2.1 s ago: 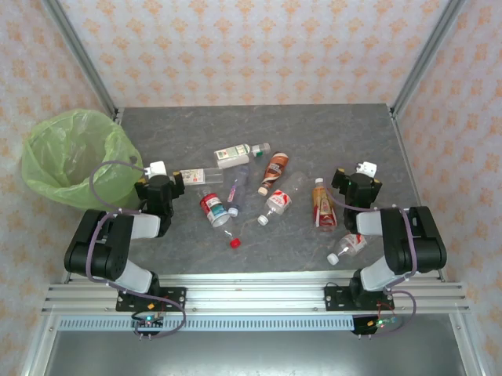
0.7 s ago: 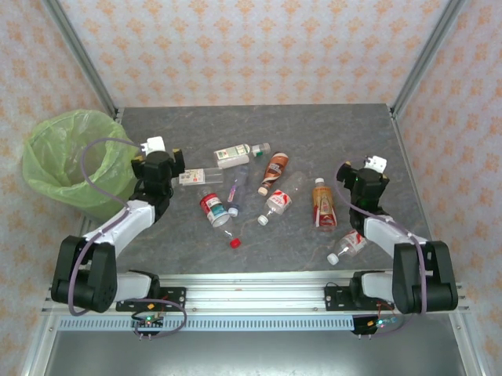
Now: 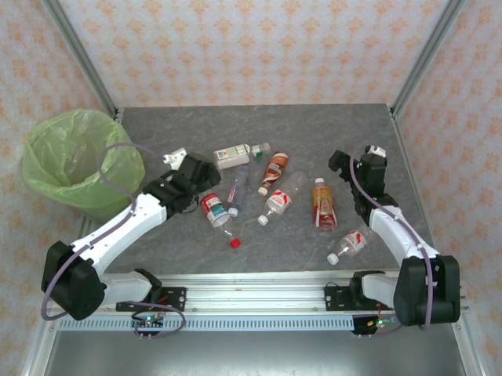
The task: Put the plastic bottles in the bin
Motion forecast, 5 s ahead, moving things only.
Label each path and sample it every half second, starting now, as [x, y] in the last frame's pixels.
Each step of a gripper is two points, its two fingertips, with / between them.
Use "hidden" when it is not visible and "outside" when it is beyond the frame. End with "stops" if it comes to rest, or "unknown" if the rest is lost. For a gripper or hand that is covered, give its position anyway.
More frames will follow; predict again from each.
red-capped clear water bottle: [217, 214] [217, 214] [221, 213] [219, 213] [217, 205] [215, 189] [200, 158] [147, 130] [69, 109] [59, 119] hidden
robot's left gripper: [182, 183]/[209, 170] [198, 208]/[222, 195] [208, 210]/[227, 198] [211, 210]/[225, 202] [207, 199]/[222, 192] [204, 177]/[218, 172] [186, 140]/[202, 136] [126, 113]/[144, 105] [51, 103]/[68, 90] [38, 118]/[52, 103] [50, 135]/[72, 112]
robot's right gripper: [338, 155]/[361, 168] [333, 153]/[354, 166] [327, 157]/[349, 168] [322, 155]/[343, 166] [298, 153]/[318, 157] [277, 155]/[298, 155] [277, 149]/[297, 149] [284, 146]/[304, 149] [286, 146]/[306, 149] [287, 147]/[308, 151] [288, 148]/[310, 151]

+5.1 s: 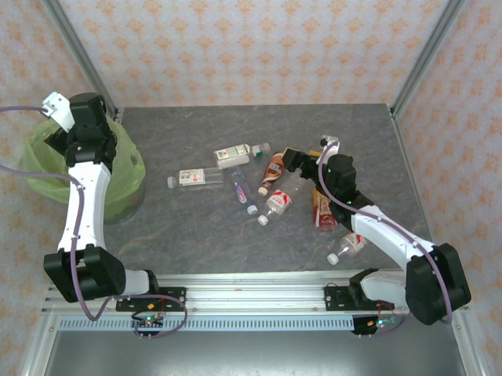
clear square bottle with white label: [197, 178] [197, 178] [197, 178] [197, 178] [197, 178] [197, 178] [197, 178] [197, 178] [197, 175] [197, 173] [195, 166]
robot's left gripper: [53, 136]/[76, 112] [79, 123]/[109, 102] [155, 122]/[188, 114] [176, 178]/[197, 157] [185, 190]/[196, 163] [193, 190]/[205, 165] [191, 189]/[201, 165] [192, 190]/[202, 168] [187, 191]/[199, 176] [187, 180]/[200, 170] [191, 179]/[206, 171]
robot's right gripper: [287, 149]/[309, 153] [287, 151]/[309, 154] [288, 152]/[310, 157] [288, 154]/[311, 160] [292, 156]/[314, 163] [291, 156]/[314, 163] [286, 157]/[310, 162] stops

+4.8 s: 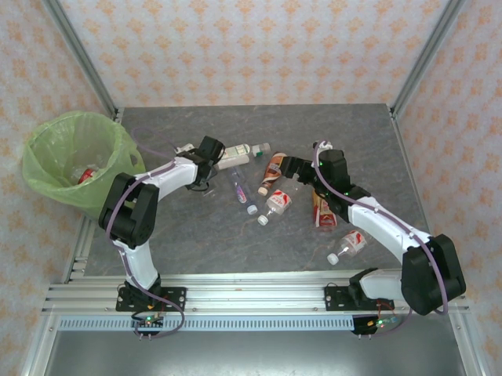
clear square bottle with white label: [197, 172] [192, 158] [188, 144] [184, 130] [150, 112] [106, 105] [78, 112] [72, 118] [72, 143] hidden hidden
robot's left gripper: [190, 179]/[204, 170] [190, 172]/[206, 165] [183, 156]/[200, 149] [172, 133]/[192, 128] [140, 116]/[162, 111] [94, 116]/[116, 105] [67, 127]/[86, 113] [67, 134]/[84, 119] [65, 145]/[88, 125] [82, 142]/[110, 122] [106, 137]/[135, 118]
robot's right gripper: [285, 160]/[308, 165] [287, 158]/[310, 164] [290, 155]/[313, 161] [290, 153]/[313, 160] [290, 154]/[313, 160] [287, 154]/[311, 160] [285, 153]/[308, 159] [285, 153]/[308, 159] [285, 153]/[308, 160] [297, 160]/[322, 167] [328, 174]/[354, 186]

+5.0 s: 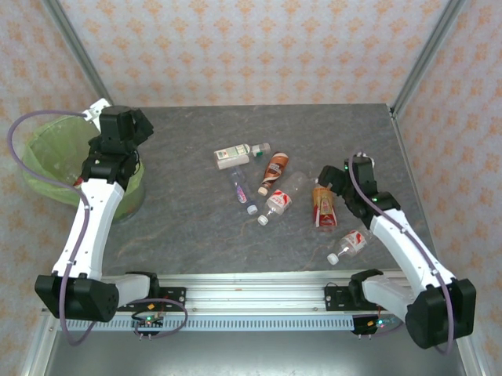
white-capped clear bottle with red-and-white label: [355, 241] [355, 241] [355, 241] [356, 243] [358, 244] [354, 236] [357, 223] [343, 205] [314, 190] [295, 178] [288, 167]
robot's left gripper: [106, 137]/[134, 118] [105, 134]/[134, 114] [114, 130]/[144, 112] [148, 129]/[177, 116] [151, 131]/[179, 119] [156, 133]/[184, 121] [166, 135]/[193, 124] [193, 136]/[219, 130] [235, 149]/[260, 155] [266, 167]/[288, 177] [277, 177]/[297, 188]
robot's right gripper: [327, 174]/[353, 186] [339, 184]/[363, 199] [354, 195]/[375, 216] [363, 211]/[382, 234] [359, 222]/[375, 241] [362, 218]/[372, 231] [366, 200]/[376, 212] [352, 179]/[360, 188] [315, 162]/[323, 168] [295, 151]/[303, 157] [290, 142]/[297, 148]

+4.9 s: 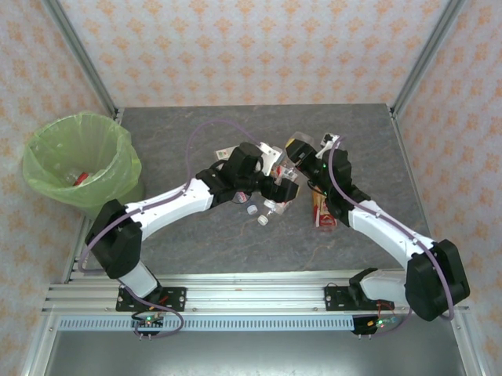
white-capped clear bottle with red-and-white label: [289, 168] [288, 166] [287, 165] [289, 163] [256, 148] [222, 133] [184, 121] [132, 117] [79, 114] [60, 122] hidden
robot's left gripper: [277, 176]/[297, 188] [278, 178]/[295, 188] [281, 177]/[294, 184] [283, 173]/[296, 180] [263, 166]/[278, 171] [229, 147]/[247, 151] [178, 130]/[198, 129] [114, 124]/[136, 116] [81, 137]/[101, 123] [65, 147]/[83, 131] [74, 141]/[98, 120]
robot's right gripper: [290, 143]/[297, 149] [289, 141]/[295, 148] [288, 140]/[297, 149] [299, 138]/[317, 152] [312, 135]/[331, 151] [317, 139]/[335, 157] [314, 141]/[333, 159] [311, 143]/[330, 161] stops

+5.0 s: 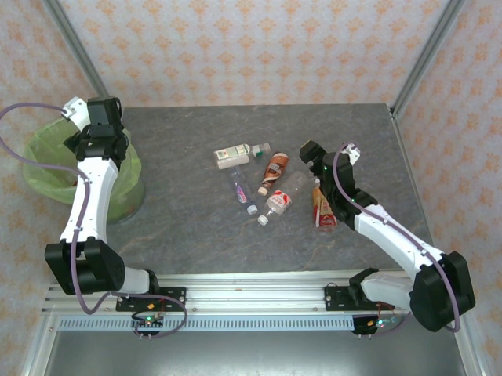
amber tea bottle with red label: [324, 206] [324, 206] [324, 206] [324, 206] [324, 206] [324, 205] [325, 204] [326, 197] [327, 184] [313, 171] [290, 161]
robot's left gripper: [73, 141]/[97, 121] [94, 134]/[121, 114] [132, 125]/[160, 111] [138, 125]/[166, 112] [135, 130]/[162, 115] [136, 132]/[163, 117] [145, 132]/[171, 119] [158, 132]/[183, 120] [174, 133]/[198, 122] [195, 135]/[219, 128] [227, 137]/[248, 133]
robot's right gripper: [310, 145]/[330, 163] [314, 153]/[335, 170] [317, 185]/[343, 195] [312, 206]/[340, 212] [312, 218]/[338, 224] [313, 226]/[336, 232] [316, 226]/[334, 230] [317, 219]/[335, 224] [316, 207]/[333, 213] [303, 193]/[321, 196] [278, 183]/[294, 183]

